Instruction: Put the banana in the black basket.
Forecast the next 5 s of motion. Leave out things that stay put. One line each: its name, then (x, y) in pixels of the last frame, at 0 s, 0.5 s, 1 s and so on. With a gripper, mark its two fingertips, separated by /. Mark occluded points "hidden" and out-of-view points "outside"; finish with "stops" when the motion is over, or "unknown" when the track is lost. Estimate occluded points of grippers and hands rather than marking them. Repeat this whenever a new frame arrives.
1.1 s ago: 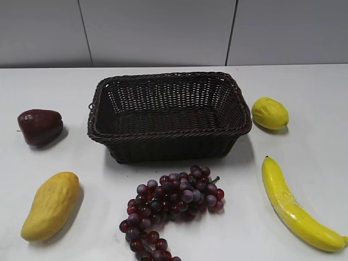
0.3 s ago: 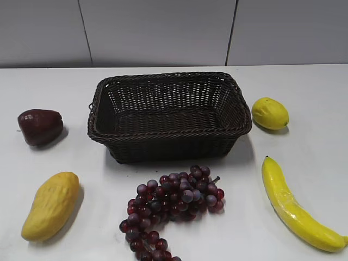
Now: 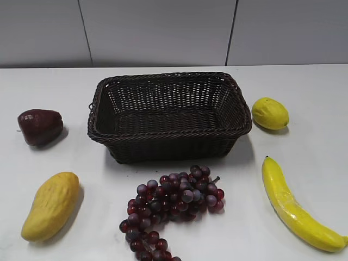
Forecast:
yellow banana: (295, 212) (295, 212) (295, 212) (295, 212) (295, 212) (298, 211) (284, 164) (256, 81) (188, 46) (167, 92) (164, 111)
robot's right gripper: outside outside (324, 166)/outside (283, 182)/(315, 174) (266, 197)/(298, 189) (271, 201)/(288, 197) (289, 186)/(308, 181) (230, 65)/(250, 66) (162, 30)/(179, 27) (150, 94)/(162, 86) (152, 114)/(167, 101)

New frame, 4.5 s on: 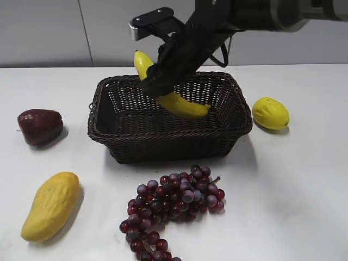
yellow banana: (166, 94) (164, 112) (162, 126) stops
robot's right gripper: (150, 95)/(162, 86) (152, 114)/(168, 101) (155, 85)/(178, 72) (236, 29)/(266, 24) (304, 61)/(338, 57) outside outside outside stops

